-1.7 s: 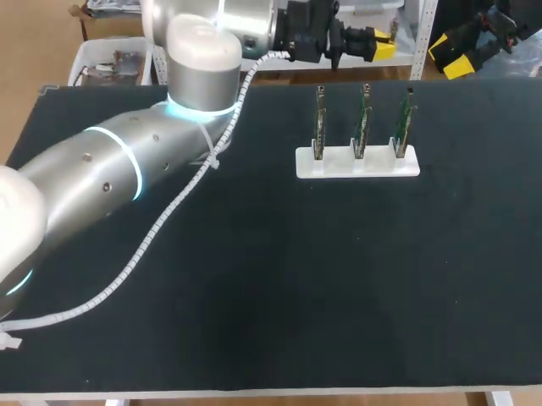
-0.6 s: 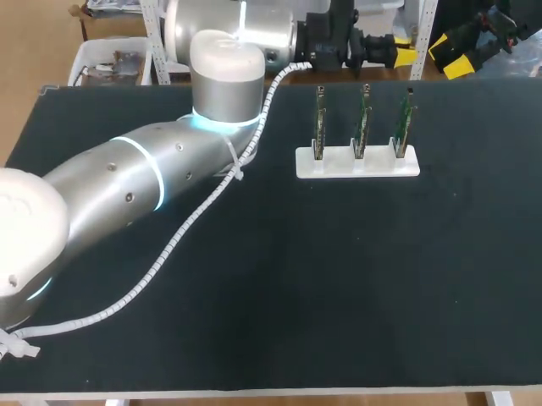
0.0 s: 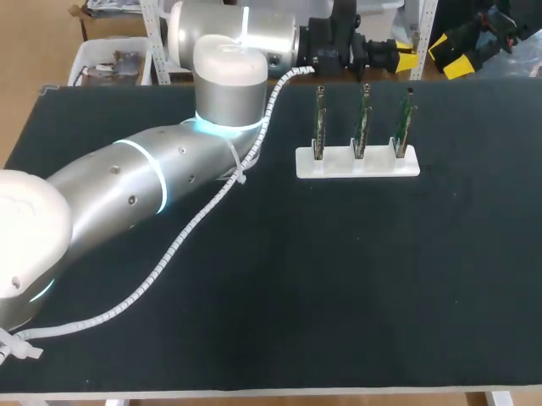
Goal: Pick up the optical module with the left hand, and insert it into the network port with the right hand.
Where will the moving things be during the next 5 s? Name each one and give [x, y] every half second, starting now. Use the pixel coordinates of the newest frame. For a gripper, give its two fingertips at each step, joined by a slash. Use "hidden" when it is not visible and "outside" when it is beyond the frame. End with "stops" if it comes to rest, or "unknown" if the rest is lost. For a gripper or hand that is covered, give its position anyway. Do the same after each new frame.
robot's right gripper: [445, 73]/[431, 55] [445, 73]/[431, 55] [445, 73]/[431, 55] [445, 73]/[431, 55] [445, 73]/[431, 55] [445, 73]/[431, 55] [445, 73]/[431, 55] [444, 72]/[430, 54] [445, 59]/[432, 39] [436, 49]/[423, 25] [428, 52]/[415, 28]

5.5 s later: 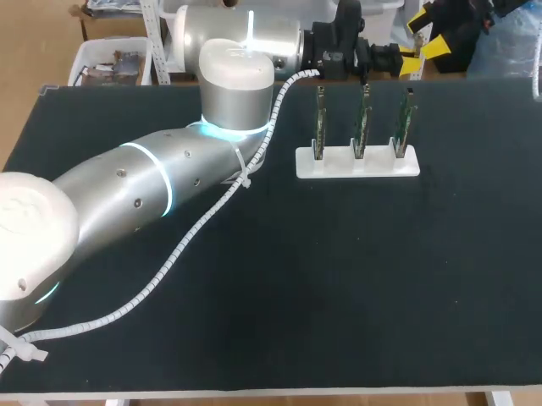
robot's left gripper: [418, 59]/[419, 63] [418, 59]/[419, 63] [418, 59]/[419, 63] [417, 58]/[418, 62] [417, 58]/[419, 62] [416, 52]/[422, 70] [415, 46]/[424, 75] [409, 46]/[418, 75] [392, 45]/[401, 73] [381, 50]/[389, 77] [386, 51]/[394, 79]
robot's right gripper: [422, 53]/[409, 29] [420, 52]/[408, 29] [417, 49]/[407, 29] [413, 41]/[411, 38] [413, 41]/[411, 37] [413, 41]/[411, 37] [413, 41]/[411, 37] [411, 40]/[410, 36] stops

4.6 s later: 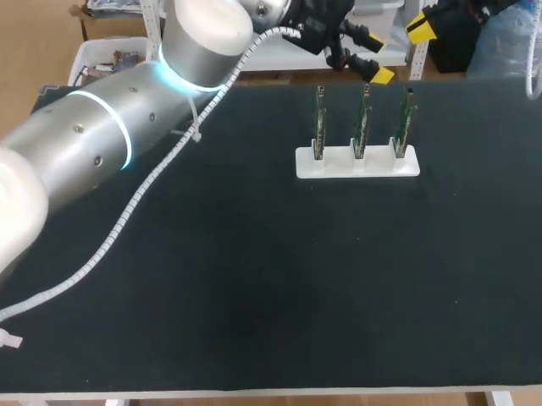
small silver optical module: [412, 46] [412, 46] [412, 46] [413, 47] [413, 47] [413, 47] [415, 48] [417, 54] [417, 61] [416, 65] [415, 68]
robot's left gripper: [382, 49]/[389, 77] [386, 52]/[393, 80] [387, 53]/[395, 81] [388, 56]/[396, 84] [387, 59]/[395, 87] stops
robot's right gripper: [409, 37]/[407, 33] [409, 37]/[407, 34] [410, 37]/[408, 33] [410, 38]/[409, 34] [410, 38]/[409, 34] [410, 38]/[409, 34] [412, 39]/[410, 35] [415, 46]/[413, 43] [415, 54]/[413, 50] [412, 58]/[410, 54] [412, 59]/[409, 56]

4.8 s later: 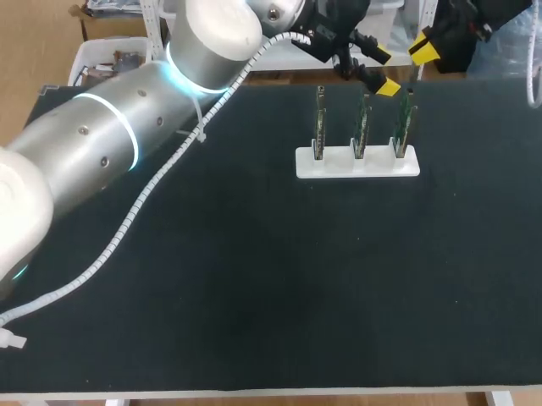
small silver optical module: [415, 68] [415, 68] [415, 69] [414, 71] [413, 72] [413, 72] [413, 74] [412, 76] [412, 77] [412, 79] [412, 82]
robot's right gripper: [412, 59]/[410, 55] [411, 60]/[408, 56] [412, 61]/[410, 57] [411, 63]/[409, 59] [411, 64]/[409, 60] [410, 64]/[408, 60] [411, 66]/[409, 63] [411, 69]/[409, 65] [411, 70]/[409, 66] stops

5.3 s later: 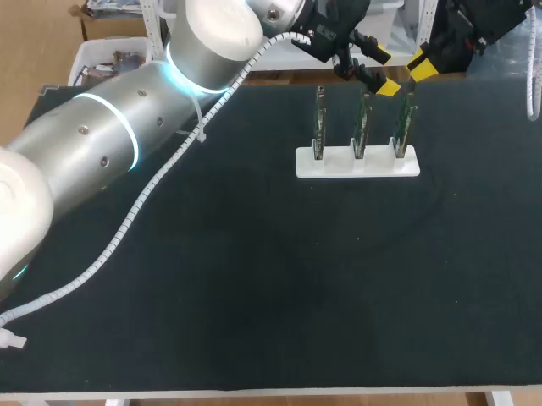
robot's right gripper: [411, 75]/[408, 70] [417, 82]/[405, 60] [423, 68]/[412, 48] [414, 69]/[412, 65] [414, 68]/[414, 68] [410, 71]/[410, 71] [409, 76]/[409, 76] [407, 80]/[407, 80] [405, 81]/[405, 81] [403, 74]/[403, 74] [406, 63]/[406, 63]

